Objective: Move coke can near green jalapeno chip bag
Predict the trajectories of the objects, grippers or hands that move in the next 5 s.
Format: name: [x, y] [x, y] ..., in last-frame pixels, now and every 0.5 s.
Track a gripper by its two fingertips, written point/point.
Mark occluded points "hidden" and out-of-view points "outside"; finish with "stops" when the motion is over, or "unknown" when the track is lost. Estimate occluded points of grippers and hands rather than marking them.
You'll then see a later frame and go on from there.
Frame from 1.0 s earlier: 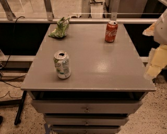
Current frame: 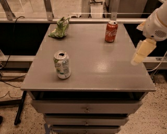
red coke can: [111, 32] [111, 32] [111, 32] [111, 32] [111, 32] [111, 31] [111, 31] [109, 30] [106, 29] [95, 28] [84, 26]
robot gripper with yellow fingers: [134, 63]/[137, 28] [125, 53]/[132, 25] [118, 45]/[125, 23] [112, 40]/[119, 21] [108, 38]/[113, 23] [105, 37]/[108, 26] [105, 35]/[107, 26] [104, 33]/[106, 26] [100, 32]/[103, 25] [90, 31]/[92, 24] [79, 29]/[82, 23]

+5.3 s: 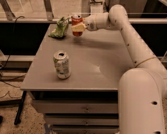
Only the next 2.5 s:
red coke can: [77, 25] [75, 28] [73, 30] stops
robot gripper with yellow fingers: [72, 29]/[75, 22] [70, 31]/[72, 24] [67, 33]/[70, 26] [66, 35]/[70, 25] [69, 37]/[73, 22] [82, 33]/[87, 19]

